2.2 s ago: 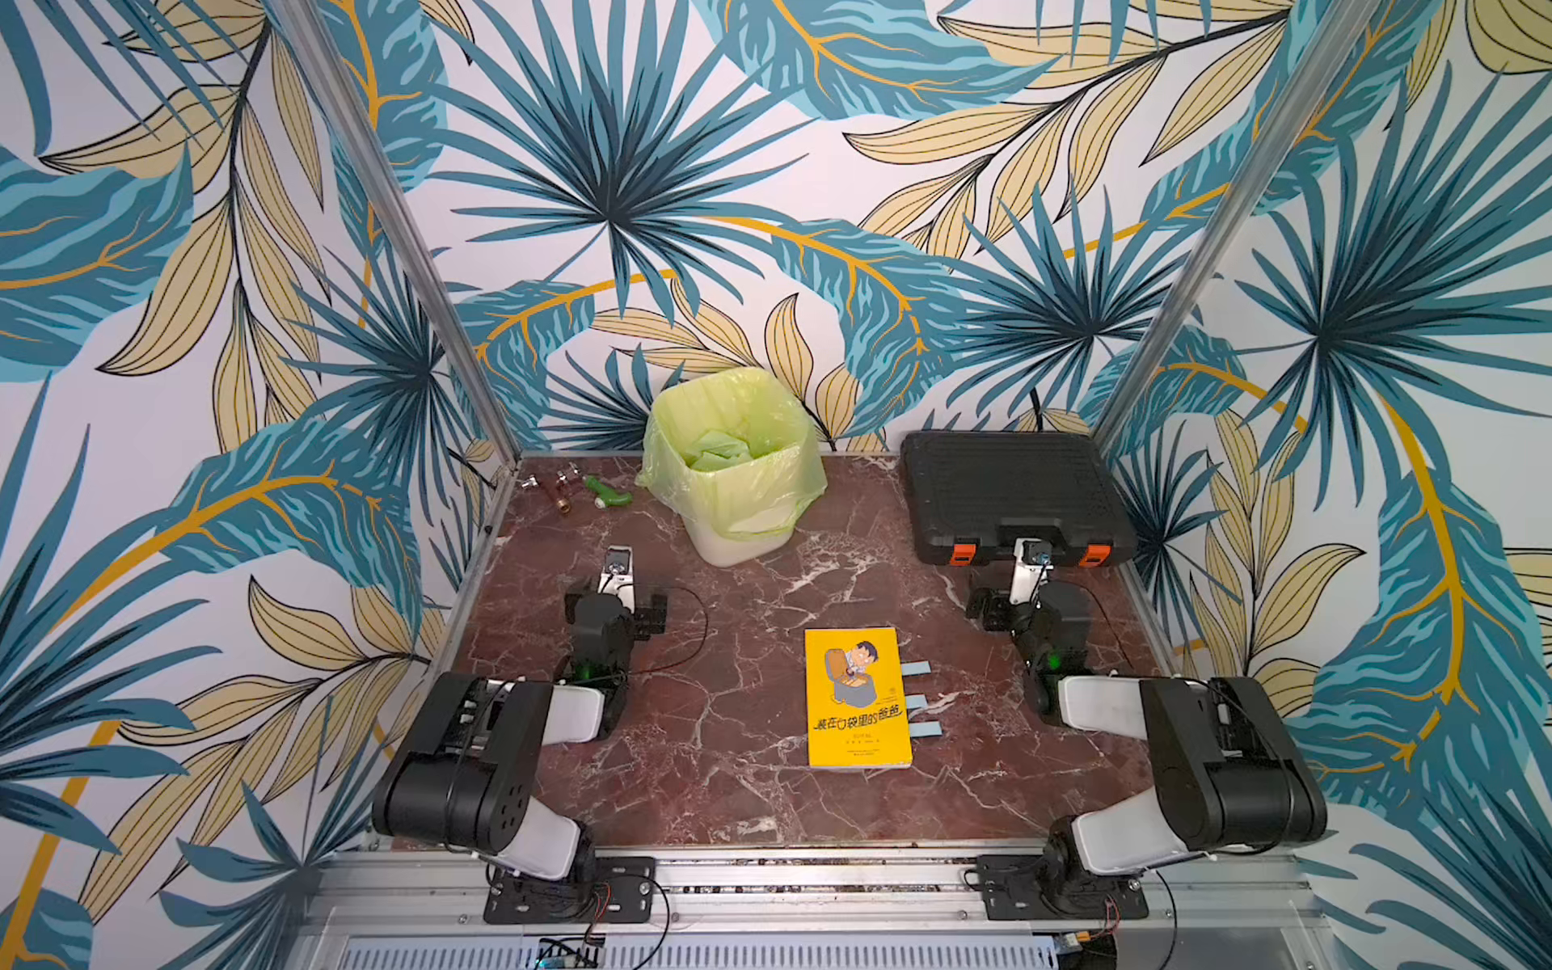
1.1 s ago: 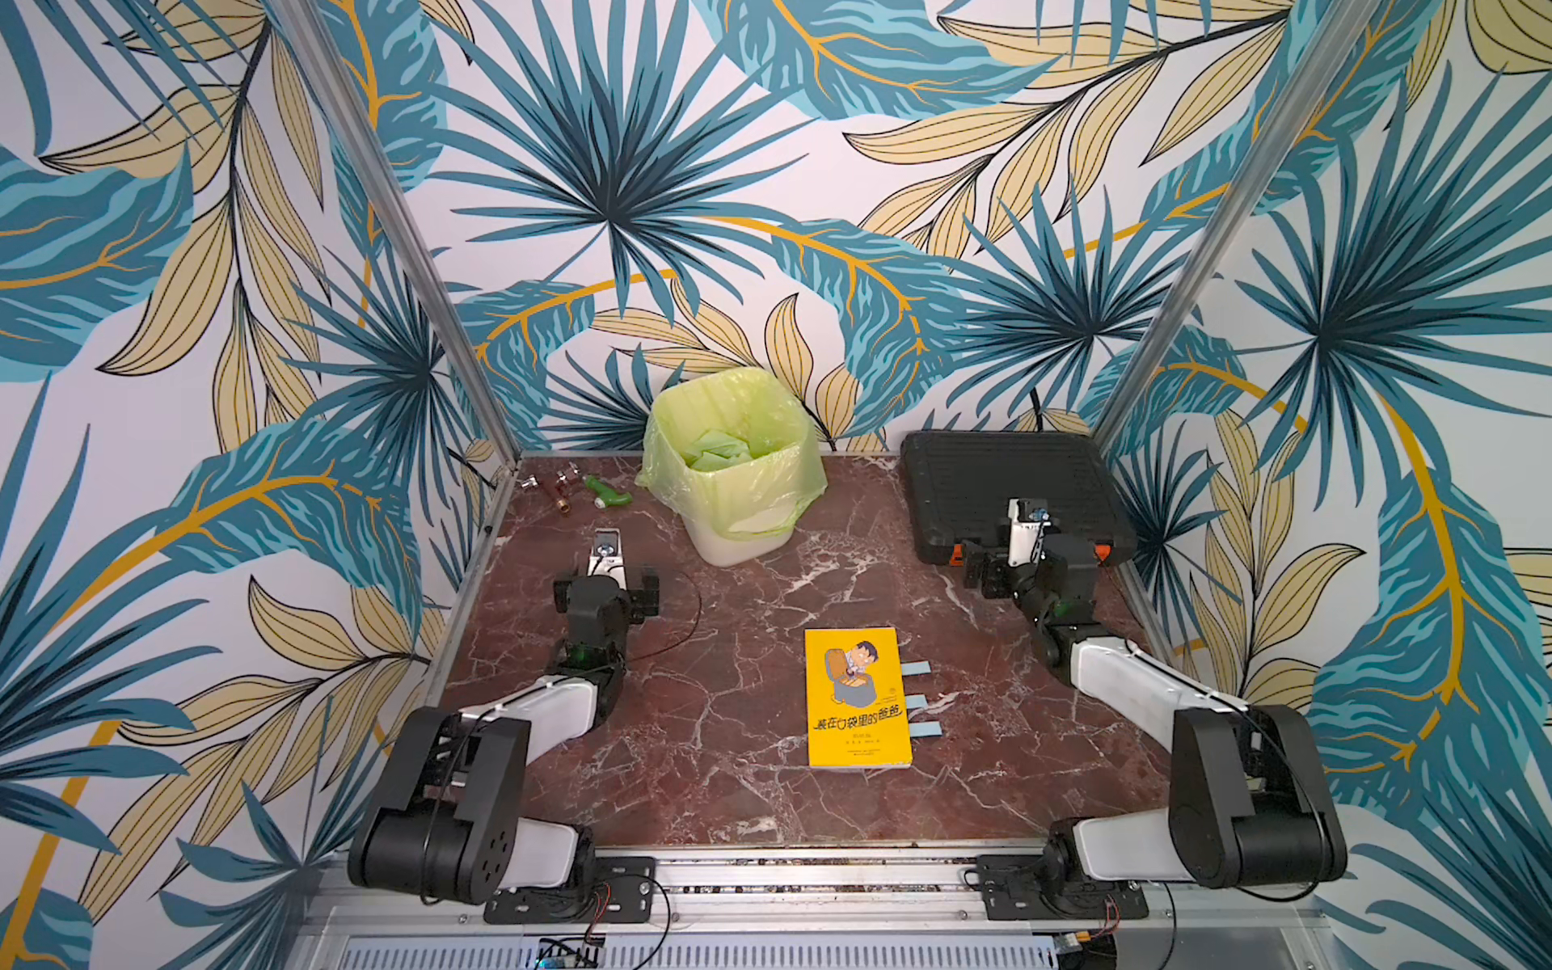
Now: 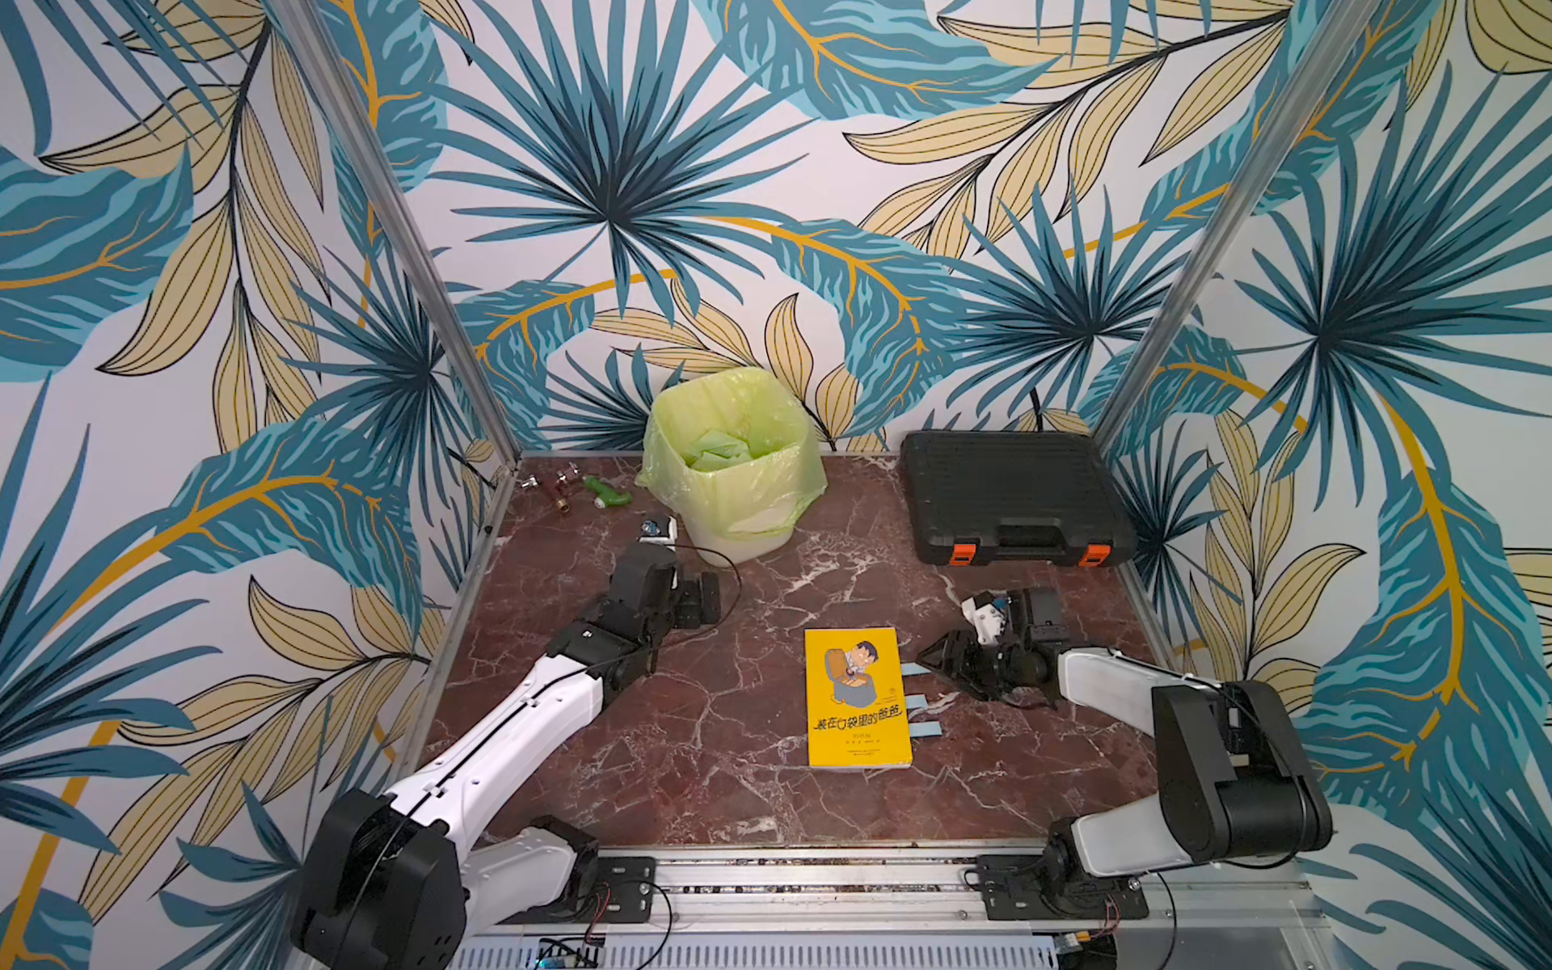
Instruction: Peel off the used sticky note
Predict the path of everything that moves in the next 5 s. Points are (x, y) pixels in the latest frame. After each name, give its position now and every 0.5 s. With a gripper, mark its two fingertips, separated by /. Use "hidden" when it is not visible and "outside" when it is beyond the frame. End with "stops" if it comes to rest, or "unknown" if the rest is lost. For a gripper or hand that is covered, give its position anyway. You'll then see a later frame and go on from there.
blue sticky tab: (909, 669) (909, 667) (895, 650) (866, 633) (835, 628) (818, 621) (810, 619) (813, 556) (813, 467) (766, 412) hidden
robot's left gripper: (652, 579)/(716, 579) (658, 587)/(721, 587) (690, 595)/(749, 597) (759, 629)/(812, 646) (776, 649)/(827, 666) (788, 642)/(827, 646) (798, 642)/(830, 642) (791, 641)/(823, 642) (738, 621)/(773, 625) (728, 632)/(764, 635) (736, 637)/(772, 640)
robot's right gripper: (921, 655)/(939, 669) (921, 652)/(925, 656) (914, 636)/(914, 636) (860, 614)/(860, 614) (821, 608)/(821, 608) (816, 606)/(816, 606) (815, 603)/(815, 603) (826, 598)/(826, 598) (832, 432)/(832, 432) (774, 401)/(774, 401) (786, 414)/(801, 417)

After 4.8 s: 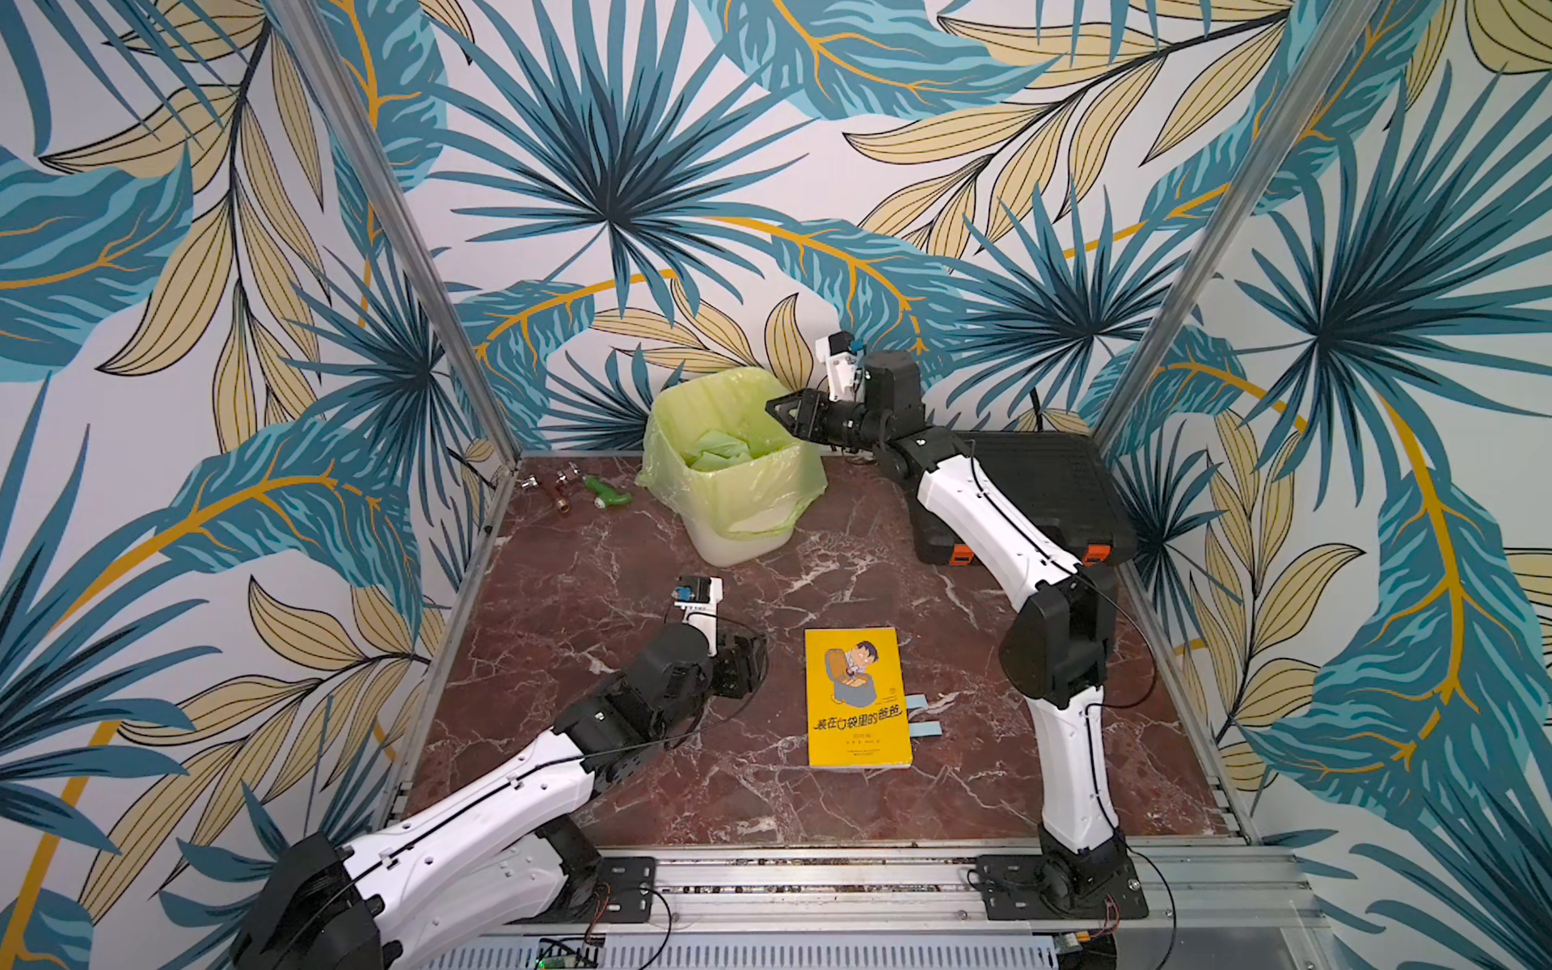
robot's left gripper: (730, 633)/(766, 636) (757, 641)/(791, 645) (788, 637)/(821, 641) (795, 642)/(828, 646) (795, 643)/(829, 646) (795, 643)/(829, 646) (795, 646)/(828, 650) (795, 647)/(828, 650) (796, 649)/(835, 654) (806, 649)/(849, 664) (812, 666)/(857, 691)
robot's right gripper: (771, 404)/(782, 406) (848, 477)/(867, 480) (900, 640)/(920, 648) (892, 673)/(911, 684) (886, 676)/(904, 687) (885, 683)/(903, 694) (884, 694)/(901, 705) (876, 689)/(891, 699) (858, 671)/(872, 680) (835, 649)/(847, 662) (816, 629)/(826, 645)

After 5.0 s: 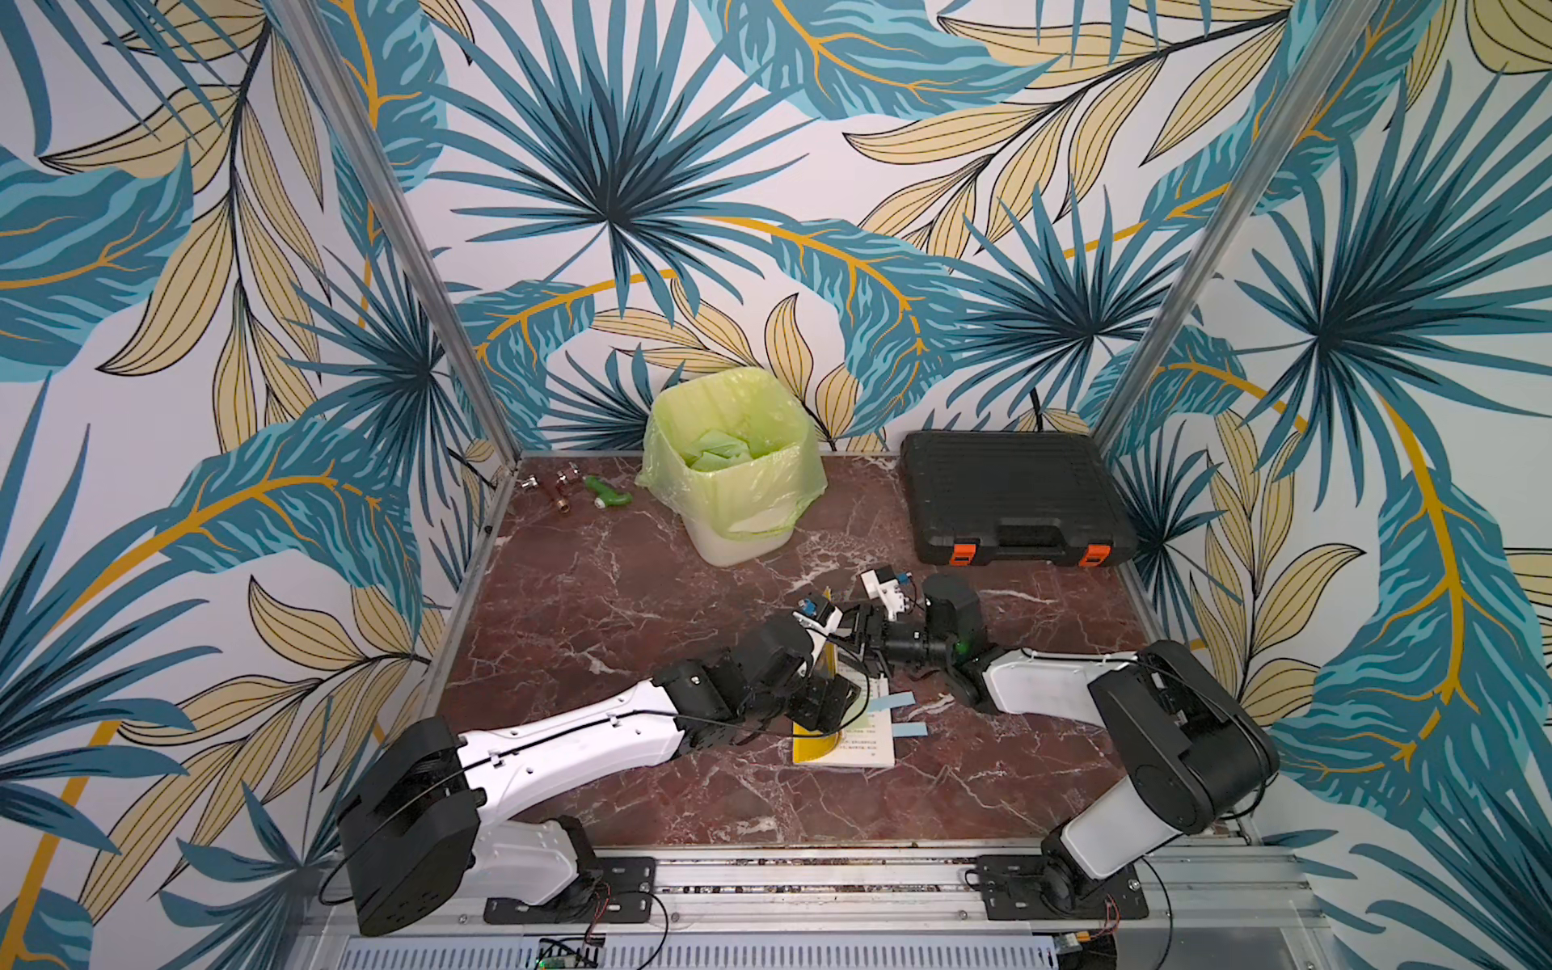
green sticky note: (844, 708) (841, 706) (839, 706) (839, 706) (839, 706) (839, 706) (839, 706) (839, 705) (839, 703) (837, 681) (866, 619)
robot's left gripper: (812, 668)/(857, 692) (798, 663)/(843, 685) (806, 679)/(807, 679) (774, 677)/(776, 678) (760, 678)/(762, 678) stops
robot's right gripper: (817, 630)/(827, 645) (810, 627)/(817, 639) (806, 625)/(812, 634) (850, 643)/(870, 645) (830, 730)/(855, 705) (823, 738)/(844, 708) (823, 730)/(840, 706) (821, 736)/(844, 705) (831, 719)/(842, 705) (845, 691)/(845, 691) (870, 618)/(870, 618)

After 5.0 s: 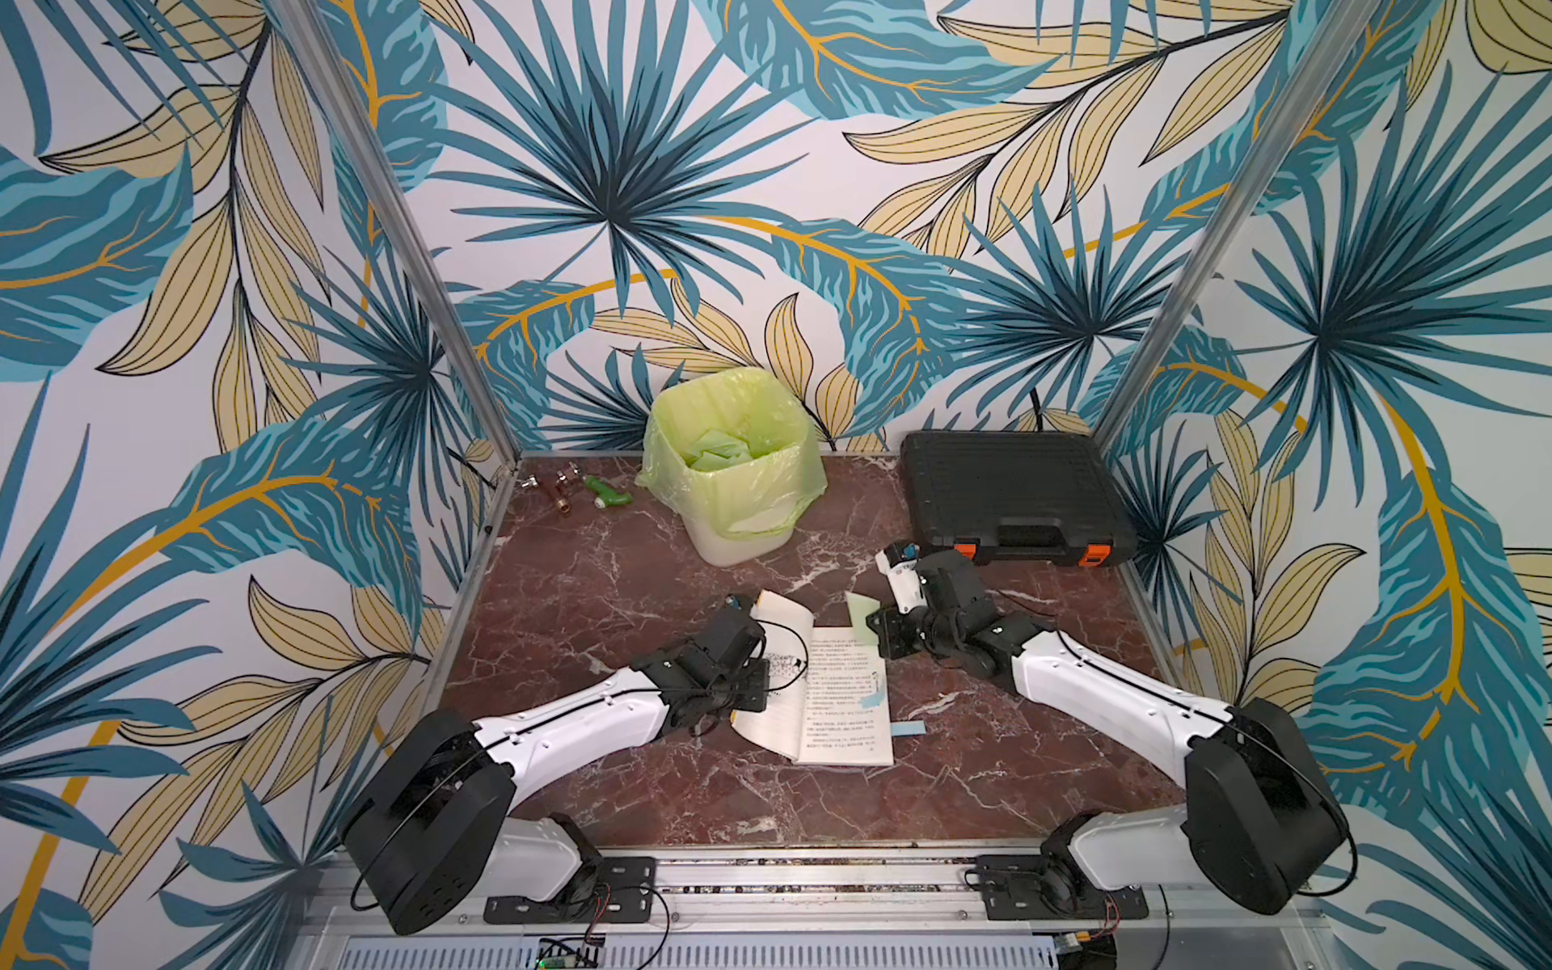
blue sticky tab: (885, 701) (885, 701) (885, 701) (885, 701) (885, 701) (885, 701) (885, 701) (884, 701) (875, 698) (856, 708) (834, 742)
green sticky note: (866, 618) (803, 424) (761, 427) hidden hidden hidden hidden hidden hidden hidden hidden
robot's right gripper: (870, 618)/(870, 618) (807, 433)/(807, 433) (766, 406)/(769, 404) (798, 454)/(817, 448) (856, 601)/(878, 601) (893, 666)/(918, 674) (886, 676)/(906, 684) (897, 682)/(897, 682) (868, 686)/(868, 686) (843, 700)/(843, 700) (833, 723)/(833, 723)

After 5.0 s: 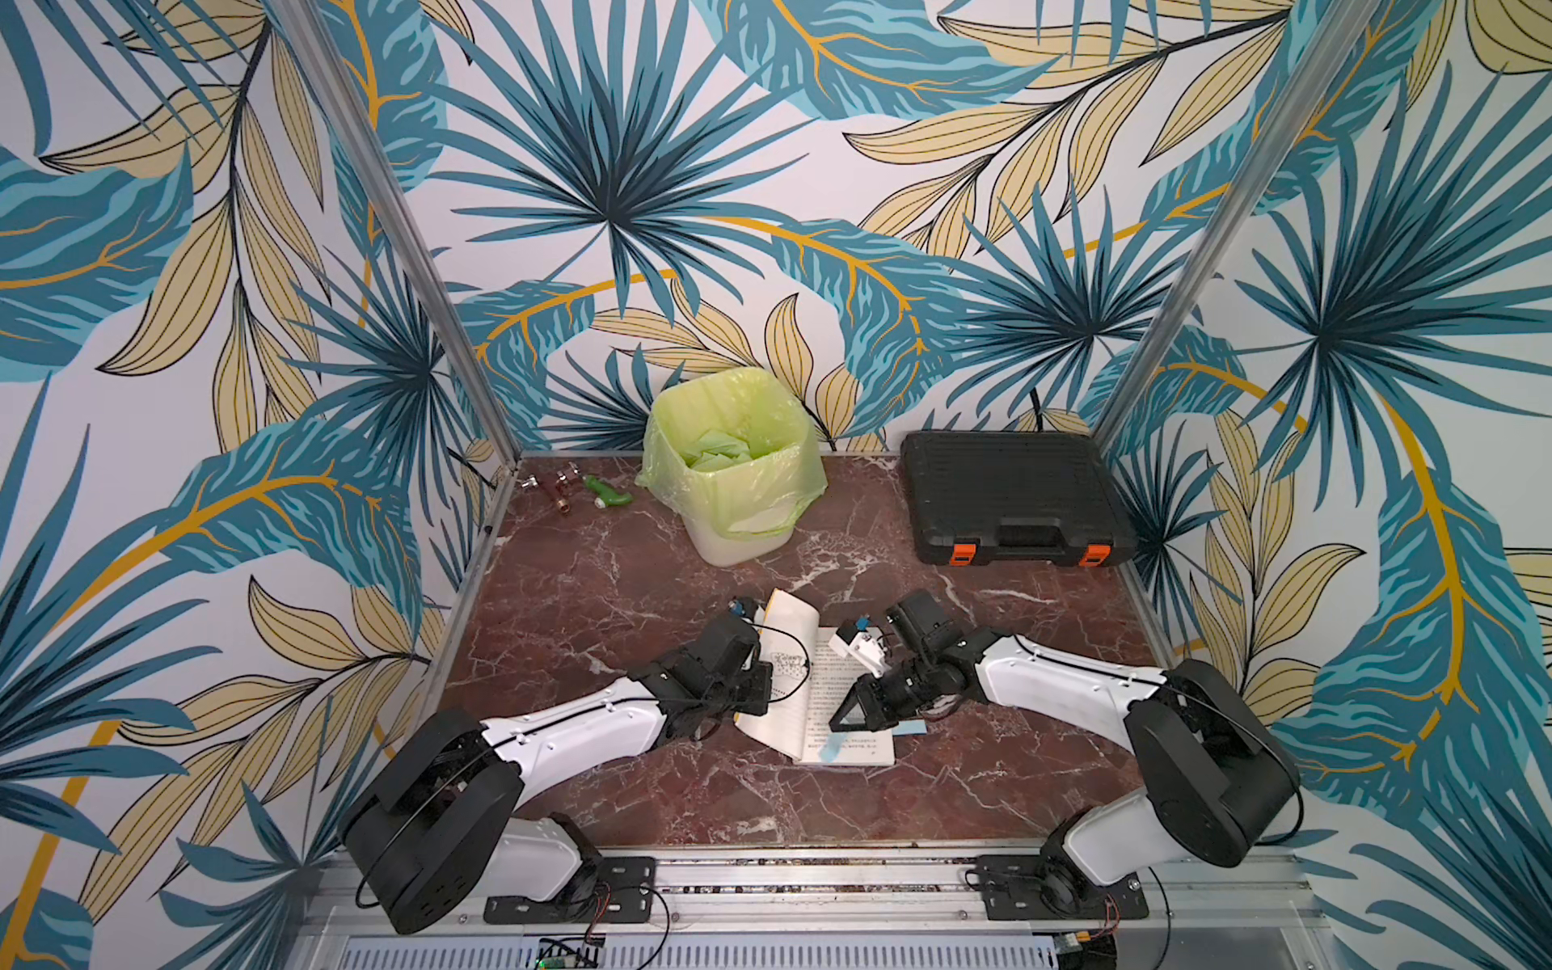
yellow book: (817, 686) (817, 686) (817, 686) (815, 684) (810, 684) (803, 684) (798, 679) (786, 669) (759, 667) (761, 664) (778, 662)
blue sticky tab: (834, 742) (858, 612) (824, 449) hidden hidden hidden hidden hidden hidden hidden hidden
blue sticky tab: (905, 727) (905, 727) (905, 727) (905, 727) (902, 730) (898, 729) (880, 713) (839, 694) (749, 674) (749, 669) (788, 662)
robot's left gripper: (764, 677)/(765, 678) (763, 677)/(765, 678) (763, 676)/(765, 677) (759, 675)/(761, 675) (747, 676)/(749, 677) (734, 677)/(736, 678) (730, 679)/(732, 679) (728, 679)/(730, 679) (727, 679)/(729, 679) (731, 671)/(733, 671) (742, 665)/(744, 666)
robot's right gripper: (833, 723)/(833, 723) (868, 598)/(868, 598) (823, 419)/(823, 419) (780, 392)/(781, 392) (792, 420)/(812, 417) (841, 567)/(862, 565) (879, 653)/(903, 655) (866, 664)/(891, 671) (843, 659)/(866, 668) (819, 673)/(845, 680) (812, 667)/(837, 673)

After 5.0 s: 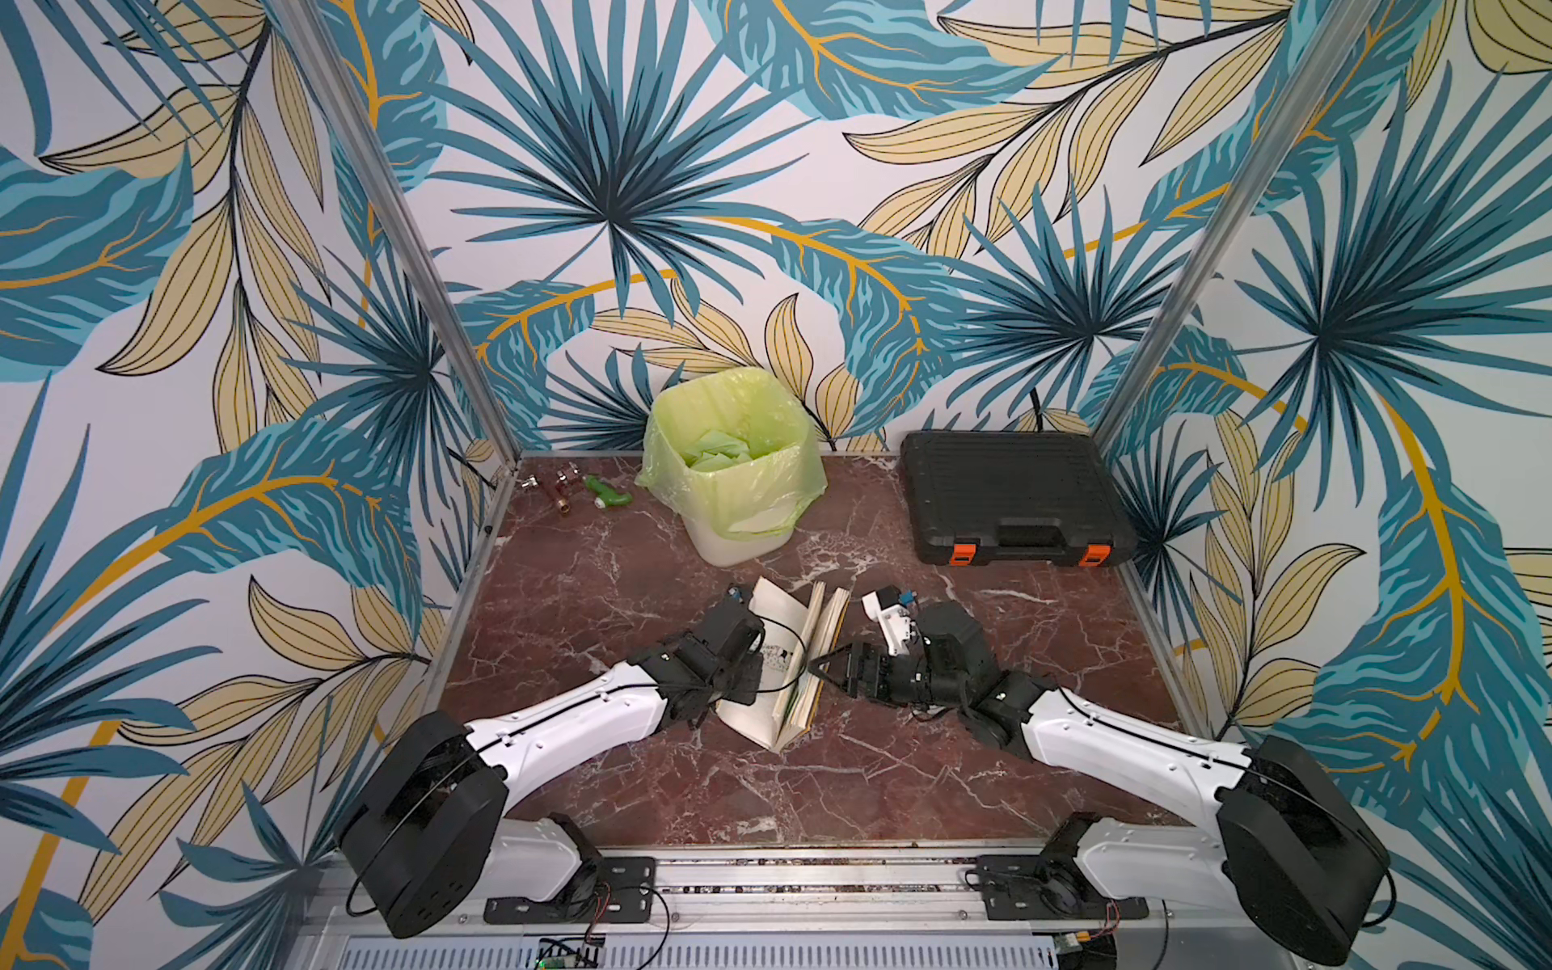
robot's right gripper: (812, 667)/(837, 673) (809, 668)/(837, 674) (808, 681)/(840, 687) (796, 679)/(832, 677) (775, 692)/(819, 684) (779, 691)/(823, 684) (783, 692)/(827, 686) (781, 691)/(827, 684) (781, 686)/(828, 679) (783, 683)/(829, 677) (794, 683)/(830, 681)

